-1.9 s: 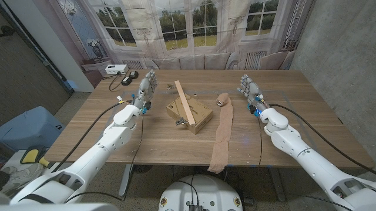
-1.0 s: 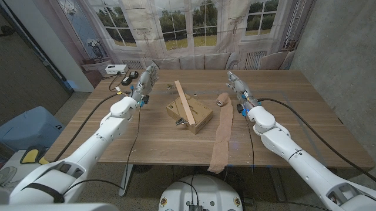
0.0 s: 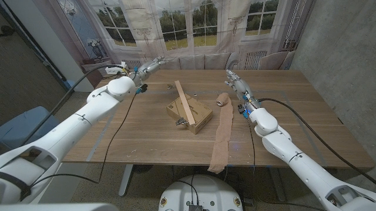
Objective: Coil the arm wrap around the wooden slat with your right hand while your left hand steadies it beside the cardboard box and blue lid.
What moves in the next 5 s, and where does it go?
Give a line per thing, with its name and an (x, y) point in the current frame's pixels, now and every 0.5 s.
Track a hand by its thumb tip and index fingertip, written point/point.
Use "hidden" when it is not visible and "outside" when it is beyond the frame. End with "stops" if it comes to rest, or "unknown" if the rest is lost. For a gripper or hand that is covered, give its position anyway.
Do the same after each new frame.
left robot hand: (159, 69)/(163, 57) (161, 66)/(163, 56) (162, 63)/(163, 55) (163, 64)/(168, 54) (166, 65)/(175, 55) (170, 69)/(181, 57) (175, 73)/(187, 59) (176, 80)/(190, 64) (174, 86)/(190, 70) (172, 88)/(191, 75) (172, 90)/(190, 79)

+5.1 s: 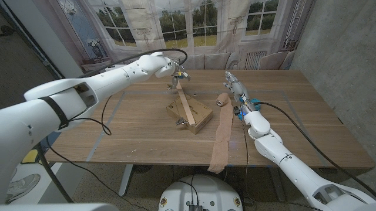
wooden slat hanger with metal clips: (184, 104) (184, 104) (184, 104) (184, 105) (191, 101) (198, 98) (200, 90) (202, 81) (203, 72) (200, 59) (195, 54)
left robot hand: (172, 90)/(190, 79) (173, 92)/(189, 83) (175, 93)/(190, 86) (177, 94)/(189, 91) (178, 92)/(189, 89) (179, 90)/(189, 87) (180, 85)/(188, 80) (181, 79)/(188, 73) (181, 73)/(187, 65) (176, 65)/(181, 57) (172, 63)/(175, 54)

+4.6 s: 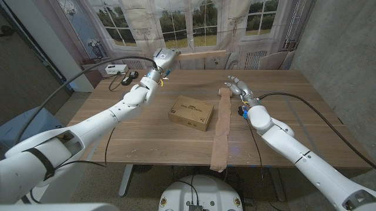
wooden slat hanger with metal clips: (199, 57) (194, 54) (189, 50) (187, 50) (186, 50) (185, 50) (185, 50) (185, 50) (186, 49) (187, 50) (188, 52)
left robot hand: (175, 64)/(180, 55) (171, 63)/(174, 53) (167, 62)/(169, 52) (165, 62)/(166, 51) (164, 62)/(165, 51) (164, 62)/(164, 51) (164, 62)/(164, 51) (164, 62)/(164, 51) (164, 62)/(165, 51) (165, 62)/(166, 51) (167, 63)/(168, 52)
right robot hand: (225, 83)/(229, 77) (223, 84)/(226, 76) (221, 85)/(224, 75) (220, 88)/(223, 78) (220, 91)/(224, 81) (220, 93)/(224, 83) (221, 95)/(223, 85) (221, 97)/(223, 86) (222, 99)/(223, 88) (223, 99)/(224, 87) (226, 90)/(227, 78)

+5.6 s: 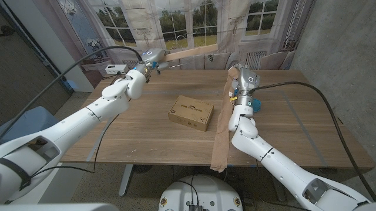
wooden slat hanger with metal clips: (190, 53) (194, 58) (199, 65) (203, 64) (206, 64) (207, 65) (208, 66) (209, 67) (210, 68) (209, 69) (210, 73)
beige elastic arm wrap: (223, 121) (226, 117) (226, 105) (224, 88) (222, 73) (223, 63) (223, 53) (223, 47) (223, 46) stops
left robot hand: (168, 64)/(169, 53) (172, 67)/(174, 57) (177, 71)/(177, 60) (180, 69)/(182, 59) (183, 68)/(186, 58) (184, 68)/(188, 59) (186, 68)/(189, 59) (187, 69)/(190, 59) (188, 71)/(191, 60) (189, 72)/(190, 60) (189, 76)/(190, 63)
right robot hand: (233, 81)/(233, 67) (239, 74)/(241, 60) (236, 65)/(237, 49) (232, 52)/(232, 34) (230, 39)/(229, 21) (231, 27)/(230, 13) (231, 15)/(231, 5) (231, 6)/(231, 0) (230, 2)/(230, 0) stops

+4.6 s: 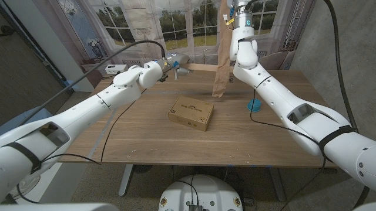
wooden slat hanger with metal clips: (209, 69) (210, 74) (206, 61) (203, 43) (200, 34) (198, 30) (196, 27) (196, 27) (200, 32) (204, 38) (208, 44)
beige elastic arm wrap: (224, 46) (223, 42) (224, 40) (227, 36) (229, 35) (227, 34) (225, 34) (223, 37) (224, 44) (225, 51) (227, 58)
left robot hand: (189, 72)/(189, 60) (189, 77)/(190, 64) (186, 68)/(188, 56) (182, 55)/(182, 42) (180, 50)/(179, 37) (179, 47)/(177, 35) (178, 46)/(175, 34) (179, 46)/(175, 35) (182, 48)/(179, 38) (185, 51)/(182, 40) (189, 55)/(187, 44)
right robot hand: (230, 0)/(231, 0) (229, 0)/(230, 0) (231, 1)/(233, 0) (239, 14)/(240, 0) (247, 26)/(249, 11) (249, 38)/(250, 22) (249, 48)/(250, 34) (248, 57)/(250, 44) (246, 62)/(248, 49) (245, 67)/(247, 54) (243, 70)/(245, 57)

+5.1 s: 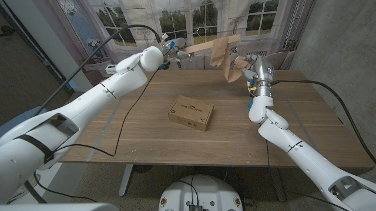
wooden slat hanger with metal clips: (210, 45) (213, 50) (216, 52) (216, 59) (216, 64) (218, 67) (220, 69) stops
beige elastic arm wrap: (227, 59) (229, 63) (228, 65) (229, 66) (230, 65) (231, 67) (234, 84) (238, 101) stops
left robot hand: (190, 56)/(188, 45) (193, 57)/(193, 46) (196, 58)/(196, 48) (197, 63)/(199, 54) (198, 66)/(201, 57) (200, 69)/(203, 59) stops
right robot hand: (243, 70)/(244, 57) (240, 70)/(241, 59) (237, 69)/(238, 59) (237, 60)/(240, 53) (242, 49)/(239, 43) (241, 43)/(236, 37) (240, 40)/(234, 33) (241, 41)/(235, 33) (243, 45)/(240, 31) (244, 48)/(246, 30) (238, 64)/(249, 43)

